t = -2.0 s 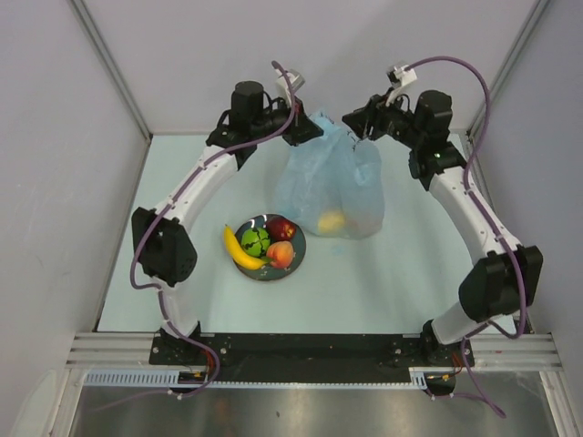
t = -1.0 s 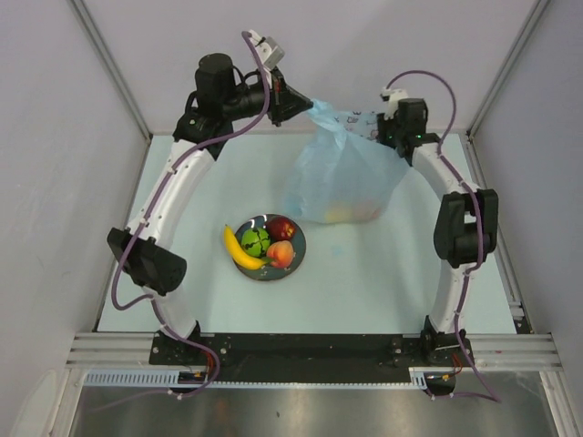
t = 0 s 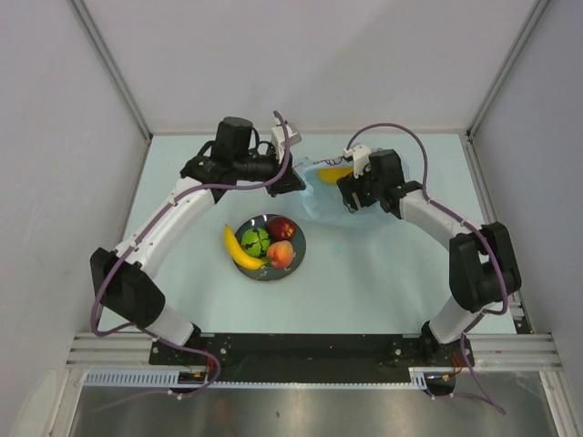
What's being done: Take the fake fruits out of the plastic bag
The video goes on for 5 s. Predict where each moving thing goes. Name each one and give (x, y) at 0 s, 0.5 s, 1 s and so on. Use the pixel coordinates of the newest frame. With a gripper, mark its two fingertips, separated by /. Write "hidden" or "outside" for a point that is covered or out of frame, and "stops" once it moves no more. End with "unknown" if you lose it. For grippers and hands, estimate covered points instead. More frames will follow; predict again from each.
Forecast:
fake orange: hidden (362, 194) (360, 190) (357, 193) (340, 219) (318, 240) (305, 246) (300, 246) (296, 245) stops
robot's left gripper: (306, 186)/(306, 186) (310, 186)/(310, 186) (317, 188)/(317, 188) (321, 183)/(321, 183) (311, 173)/(311, 173) (312, 171)/(312, 171) (310, 176)/(310, 176) stops
robot's right gripper: (346, 201)/(367, 188) (356, 196)/(380, 182) (357, 196)/(369, 189) (360, 204)/(372, 194) (348, 233)/(354, 216) (317, 259)/(319, 243) (312, 254)/(316, 239) (306, 251)/(308, 236) (303, 251)/(305, 236) (304, 263)/(305, 234) (322, 228)/(333, 199)

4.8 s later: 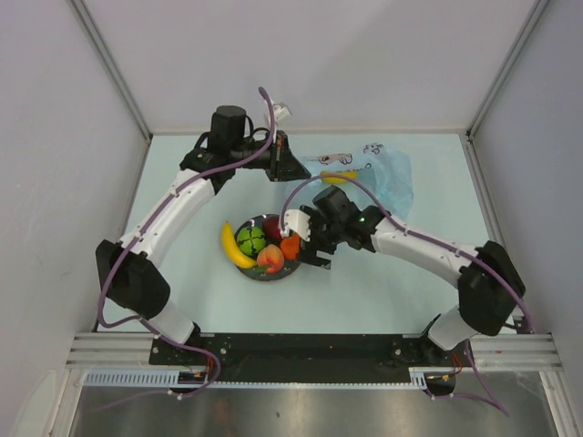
light blue plastic bag: (351, 182) (345, 189) (348, 190) (345, 175) (347, 198) (346, 200) (346, 204) (376, 171) (375, 168) (372, 178) (370, 193)
yellow fake mango: (338, 177) (340, 178) (342, 182) (336, 201) (356, 219) (358, 218) hidden (384, 153) (377, 157) (364, 172) (337, 188)
robot's left gripper: (310, 175)/(310, 175) (313, 178)/(313, 178) (307, 182)/(307, 182) (315, 146)/(315, 146) (314, 185)/(314, 185) (313, 186)/(313, 186) (314, 183)/(314, 183) (319, 173)/(319, 173) (324, 165)/(324, 165) (294, 131)/(311, 145) (200, 226)/(221, 221)
robot's right gripper: (309, 262)/(311, 231) (356, 169)/(366, 160) (349, 197)/(352, 196) (385, 165)/(395, 163) (342, 197)/(366, 191) (339, 222)/(356, 204) (347, 230)/(355, 213) (377, 175)/(392, 167) (376, 173)/(389, 166) (365, 194)/(376, 180) (340, 208)/(349, 193)

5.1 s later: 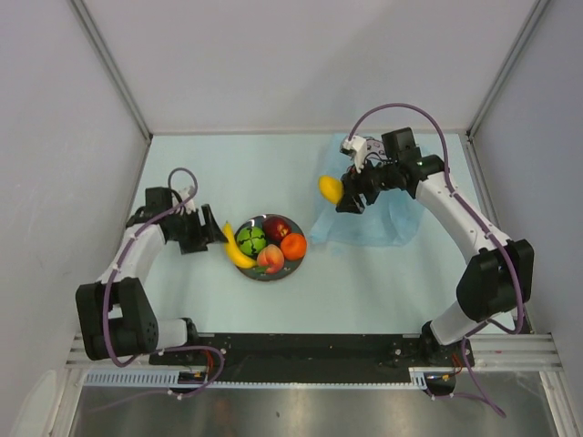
yellow fake mango: (332, 190) (329, 191) (330, 191) (326, 193) (322, 196) (318, 199) (315, 201) (305, 205) (275, 228) (279, 241) (279, 243)
robot's left gripper: (208, 247)/(226, 239) (218, 242)/(231, 232) (222, 226)/(230, 219) (224, 230)/(232, 223) (227, 232)/(232, 228) (230, 229)/(234, 225) (233, 230)/(238, 226) (208, 208)/(218, 201) (210, 203)/(221, 198) (211, 208)/(222, 205) (212, 209)/(223, 206)
robot's right gripper: (338, 208)/(347, 194) (336, 209)/(345, 195) (337, 209)/(347, 194) (336, 209)/(346, 194) (331, 212)/(340, 196) (328, 215)/(336, 199) (327, 217)/(335, 200) (317, 219)/(323, 201) (289, 240)/(287, 219) (294, 249)/(290, 229) (293, 249)/(289, 229)

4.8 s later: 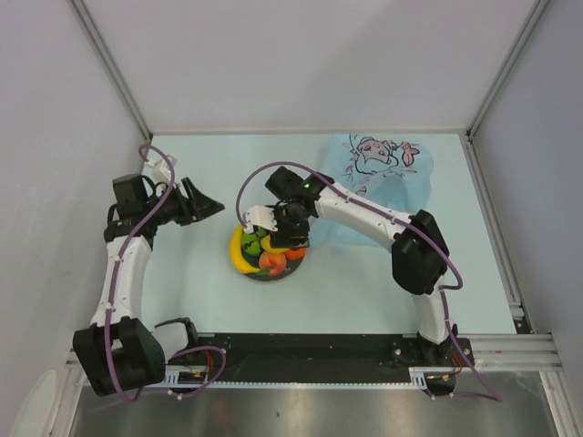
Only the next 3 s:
light blue plastic bag: (373, 192) (373, 192) (373, 192) (373, 192) (380, 193) (394, 198) (407, 203)
robot's left gripper: (212, 209)/(223, 206) (213, 210)/(223, 206) (214, 211)/(224, 207) (215, 212)/(226, 209) (209, 210)/(222, 208) (197, 193)/(219, 192) (159, 163)/(190, 159)
robot's right gripper: (294, 249)/(290, 229) (288, 252)/(283, 232) (290, 256)/(284, 227) (306, 232)/(310, 202) (376, 195)/(398, 185) (359, 171)/(384, 158) (349, 178)/(376, 164)

